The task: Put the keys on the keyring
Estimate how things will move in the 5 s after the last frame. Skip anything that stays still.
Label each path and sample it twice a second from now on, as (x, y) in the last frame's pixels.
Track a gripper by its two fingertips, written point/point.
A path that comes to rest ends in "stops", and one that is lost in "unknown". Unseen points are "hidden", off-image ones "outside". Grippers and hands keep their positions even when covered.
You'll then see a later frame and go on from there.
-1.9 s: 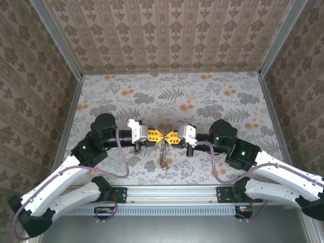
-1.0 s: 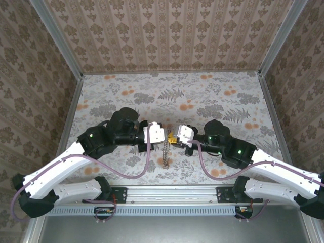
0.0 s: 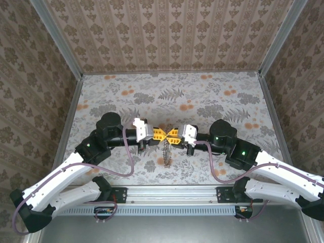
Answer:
metal keyring plate with tagged keys: (167, 146) (167, 148) (167, 148) (167, 147) (166, 145) (165, 155) (179, 154) (182, 149) stops
robot's left gripper: (166, 136)/(166, 136) (166, 137)/(166, 137) (165, 132)/(165, 138) (166, 134)/(166, 141) (165, 138)/(165, 138) (162, 141)/(162, 141) (159, 133)/(159, 133) (158, 124)/(160, 129) (159, 128)/(162, 133) (161, 127)/(164, 132) (160, 124)/(163, 128)
robot's right gripper: (167, 138)/(167, 135) (167, 138)/(168, 136) (168, 136)/(168, 135) (168, 137)/(168, 136) (168, 138)/(168, 138) (166, 142)/(167, 139) (168, 138)/(168, 137) (190, 118)/(198, 113) (192, 128)/(200, 126) (191, 136)/(199, 136) (192, 137)/(197, 137)

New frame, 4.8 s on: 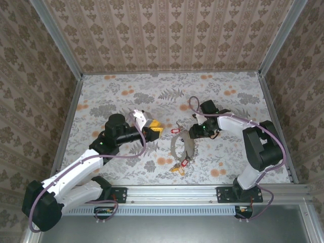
metal keyring plate with tagged keys: (183, 147) (182, 146) (178, 145) (172, 143) (168, 139) (168, 138) (170, 137) (169, 137) (168, 139) (166, 142) (165, 146)
robot's left gripper: (160, 124)/(163, 129) (160, 123)/(163, 128) (160, 124)/(163, 129) (162, 127)/(167, 131) (164, 127)/(168, 130) (166, 130)/(169, 132) (169, 131)/(173, 133) (174, 132)/(174, 132) (173, 133)/(174, 133) (172, 142)/(171, 142) (170, 145)/(170, 145)
robot's right gripper: (191, 136)/(198, 136) (192, 138)/(195, 137) (192, 134)/(192, 134) (182, 132)/(182, 131) (178, 128)/(178, 128) (177, 127)/(177, 127) (176, 126)/(176, 126) (176, 126)/(177, 126) (175, 127)/(181, 121) (178, 135)/(181, 127) (179, 151)/(179, 141)

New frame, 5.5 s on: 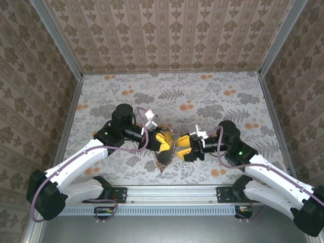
metal keyring plate with tagged keys: (165, 148) (164, 146) (164, 145) (164, 143) (163, 141) (163, 139) (168, 139) (173, 138) (174, 138) (172, 138) (170, 137)
robot's left gripper: (169, 146)/(169, 147) (169, 147)/(169, 147) (168, 146)/(168, 146) (168, 142)/(168, 142) (167, 139)/(167, 140) (168, 136)/(167, 142) (166, 132)/(168, 146) (165, 131)/(169, 145) (168, 127)/(171, 133) stops
robot's right gripper: (176, 154)/(175, 145) (172, 155)/(172, 153) (178, 149)/(178, 148) (182, 138)/(183, 138) (184, 139)/(184, 139) (179, 135)/(179, 134) (177, 132)/(177, 131) (175, 129)/(175, 129) stops

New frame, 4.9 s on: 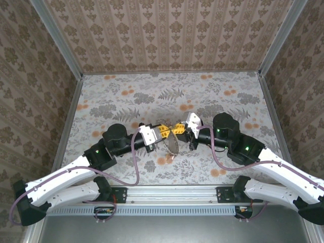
metal keyring plate with tagged keys: (170, 138) (170, 136) (170, 135) (169, 137) (163, 138) (165, 145) (168, 153) (168, 150) (169, 150) (171, 146) (172, 143)
robot's left gripper: (169, 129)/(169, 131) (168, 127)/(170, 131) (169, 125)/(170, 127) (169, 125)/(169, 126) (162, 127)/(162, 128) (163, 138)/(163, 139) (165, 143)/(165, 143) (166, 142)/(166, 143) (166, 143)/(166, 143) (156, 132)/(157, 140) (163, 131)/(165, 138)
robot's right gripper: (172, 130)/(172, 130) (172, 130)/(172, 129) (172, 129)/(172, 129) (171, 132)/(171, 131) (168, 154)/(168, 144) (174, 145)/(175, 138) (171, 143)/(171, 139) (169, 146)/(169, 141) (168, 143)/(168, 142) (171, 139)/(171, 138) (172, 136)/(172, 135)

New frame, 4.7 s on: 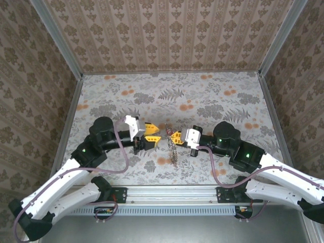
robot's left gripper: (159, 131)/(161, 138) (164, 132)/(166, 139) (167, 134)/(167, 138) (167, 135)/(167, 135) stops

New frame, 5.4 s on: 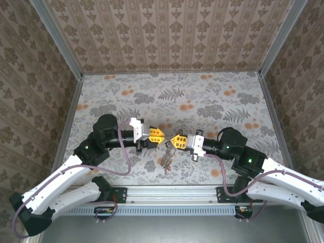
robot's left gripper: (164, 136)/(164, 139) (166, 141)/(166, 145) (166, 142)/(166, 142) (166, 142)/(166, 143) (166, 141)/(166, 142) (166, 141)/(166, 141) (167, 140)/(167, 140) (170, 142)/(170, 142) (172, 141)/(172, 141) (163, 135)/(164, 137) (166, 139)/(167, 143)

